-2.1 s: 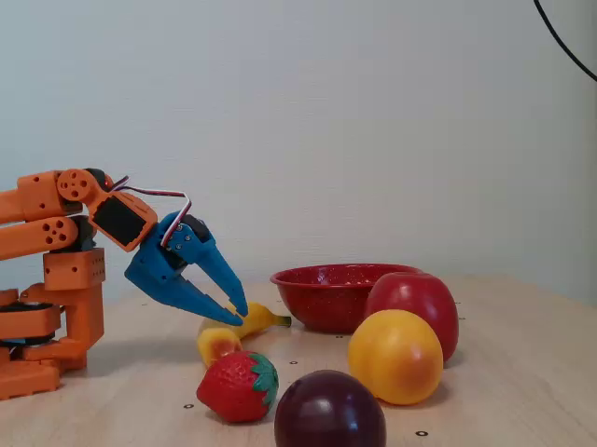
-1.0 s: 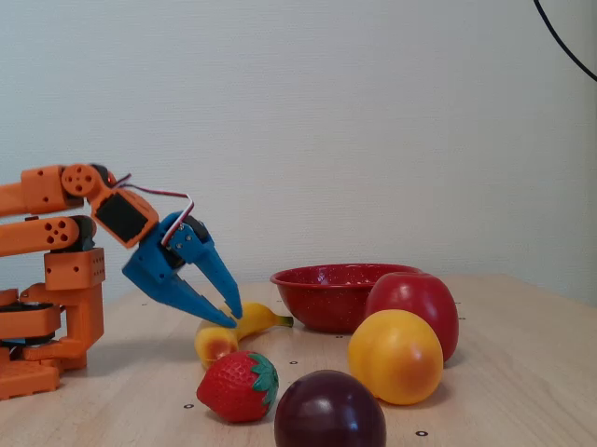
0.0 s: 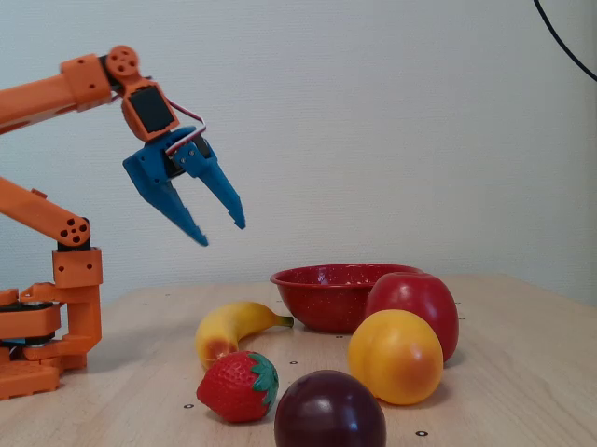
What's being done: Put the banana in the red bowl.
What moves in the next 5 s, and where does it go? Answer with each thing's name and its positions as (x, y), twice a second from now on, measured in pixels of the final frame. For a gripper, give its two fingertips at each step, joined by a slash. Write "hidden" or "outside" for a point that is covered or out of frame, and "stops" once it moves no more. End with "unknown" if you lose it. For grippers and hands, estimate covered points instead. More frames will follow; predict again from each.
blue two-finger gripper: (206, 245)/(243, 227) (178, 268)/(266, 229) (178, 295)/(283, 253) (175, 318)/(292, 276) (170, 338)/(297, 293) (171, 354)/(302, 314) (171, 354)/(300, 320) (175, 353)/(273, 348) (188, 352)/(273, 348) (197, 351)/(271, 347) (209, 349)/(267, 344)

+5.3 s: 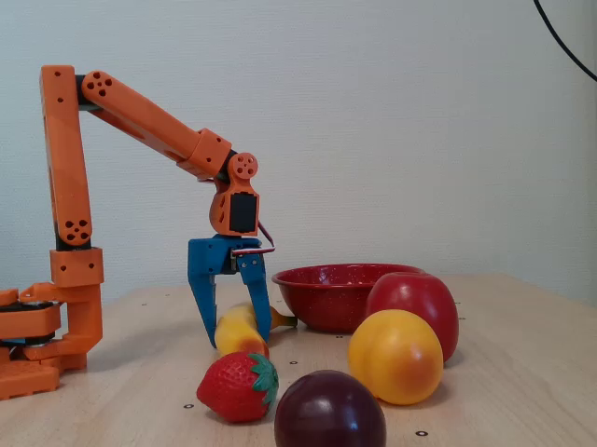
yellow banana: (246, 330) (234, 331) (204, 337) (177, 335) (178, 316) (193, 292) (214, 269) (235, 246) (287, 228) (329, 227) (335, 259)
blue two-finger gripper: (215, 347)/(265, 342) (201, 346)/(250, 348) (170, 343)/(218, 356) (142, 336)/(188, 355) (143, 318)/(189, 339) (158, 294)/(205, 307) (179, 273)/(227, 272) (200, 251)/(249, 237) (250, 242)/(290, 215) (298, 250)/(325, 217) (318, 283)/(340, 256)

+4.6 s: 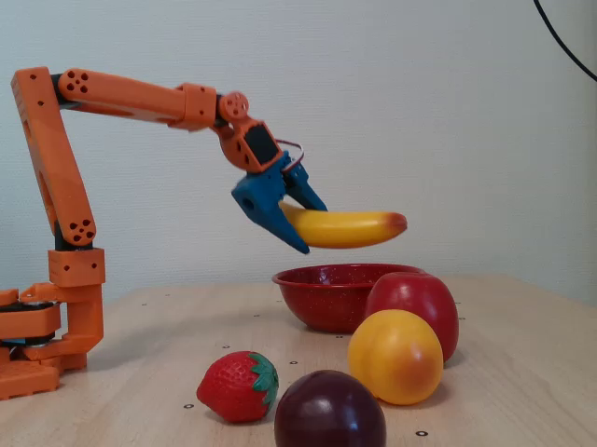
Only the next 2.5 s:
yellow banana: (337, 228) (335, 266) (329, 266) (328, 265) (332, 267) (334, 267)
blue two-finger gripper: (308, 252)/(331, 219) (320, 291)/(342, 265) (322, 273)/(330, 262) (303, 236)/(309, 226) (270, 271)/(275, 261) (262, 293)/(266, 282)

